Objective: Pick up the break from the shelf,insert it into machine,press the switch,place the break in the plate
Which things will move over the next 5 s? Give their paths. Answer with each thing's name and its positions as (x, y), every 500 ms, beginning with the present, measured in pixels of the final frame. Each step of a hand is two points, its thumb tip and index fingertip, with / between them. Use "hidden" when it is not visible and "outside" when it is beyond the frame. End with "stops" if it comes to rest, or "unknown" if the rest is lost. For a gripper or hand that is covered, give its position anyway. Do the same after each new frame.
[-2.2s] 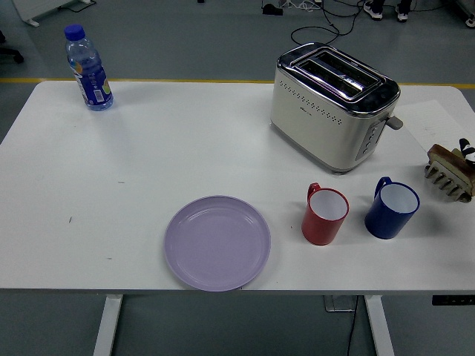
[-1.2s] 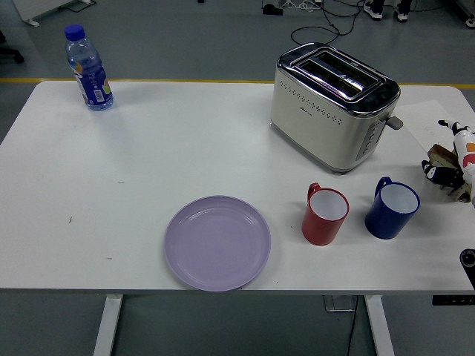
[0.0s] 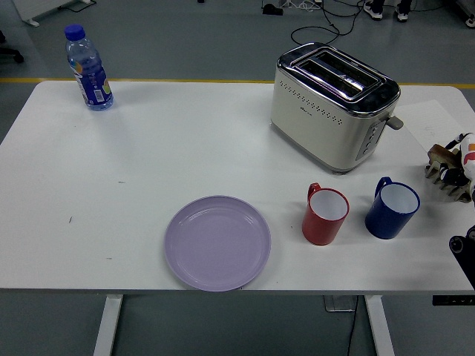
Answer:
slice of bread: (451, 168) (456, 158) (474, 93) (455, 28) (379, 11) (339, 36) (335, 43) (341, 49) (347, 57) (341, 70) (330, 77)
five-fingered robot hand: (443, 165)/(447, 148) (465, 147)/(468, 133) outside (474, 14)/(474, 0) (399, 0)/(402, 0) (351, 18)/(356, 7) (346, 25)/(351, 11) (353, 32)/(357, 17) (359, 39)/(364, 23) (350, 50)/(355, 10) (356, 49)/(361, 5)

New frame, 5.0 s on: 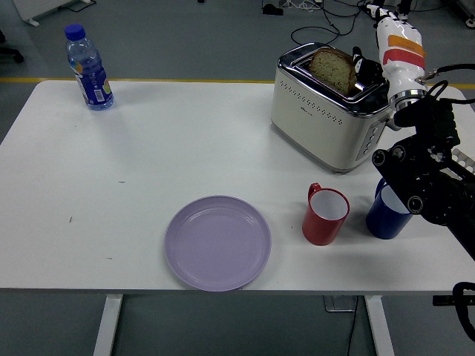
slice of bread: (330, 77) (330, 77) (330, 77) (330, 77) (330, 77) (331, 78) (330, 84) (329, 89) (330, 82) (330, 77) (330, 77)
gray toaster lever: (394, 123) (394, 123) (394, 123) (394, 123) (394, 123) (393, 125) (390, 132) (388, 136) (391, 128) (394, 123) (394, 123)
five-fingered robot hand: (356, 49)/(361, 5) (404, 58)/(415, 16) (424, 85)/(426, 62) (417, 112)/(412, 101) (408, 126)/(402, 116) (400, 133)/(391, 123) (397, 141)/(389, 131) (396, 145)/(390, 135) (421, 142)/(415, 133) (441, 131)/(442, 115) (419, 103)/(436, 70)

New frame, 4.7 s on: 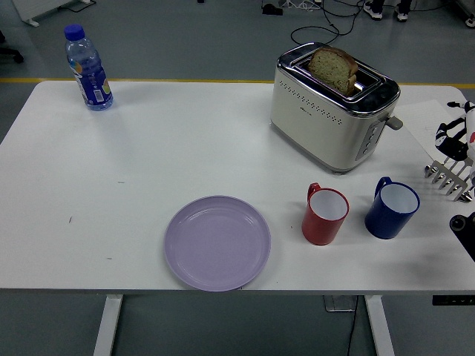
slice of bread: (330, 77) (330, 77) (330, 77) (330, 77) (330, 77) (330, 77) (330, 77) (331, 73) (331, 58) (339, 21) (313, 33)
five-fingered robot hand: (443, 125)/(449, 104) (403, 88)/(427, 47) (339, 44)/(355, 0) (316, 59)/(328, 18) (311, 70)/(318, 29) (328, 68)/(333, 42) (326, 72)/(331, 47) (330, 65)/(334, 46) (331, 44)/(335, 25) (343, 14)/(348, 7) (325, 19)/(336, 8)

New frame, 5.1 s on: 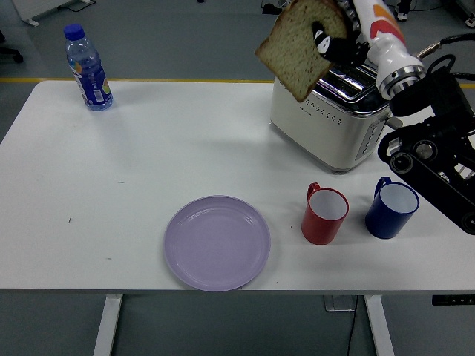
slice of bread: (303, 44) (233, 182) (206, 224) (211, 233) (214, 239) (214, 239) (216, 244) stops
five-fingered robot hand: (316, 26)/(330, 11) (242, 159)/(249, 141) (214, 201)/(222, 182) (220, 210)/(225, 193) (220, 217)/(222, 198) (218, 208)/(214, 180) (247, 141)/(244, 111) (347, 14)/(335, 0) outside outside outside

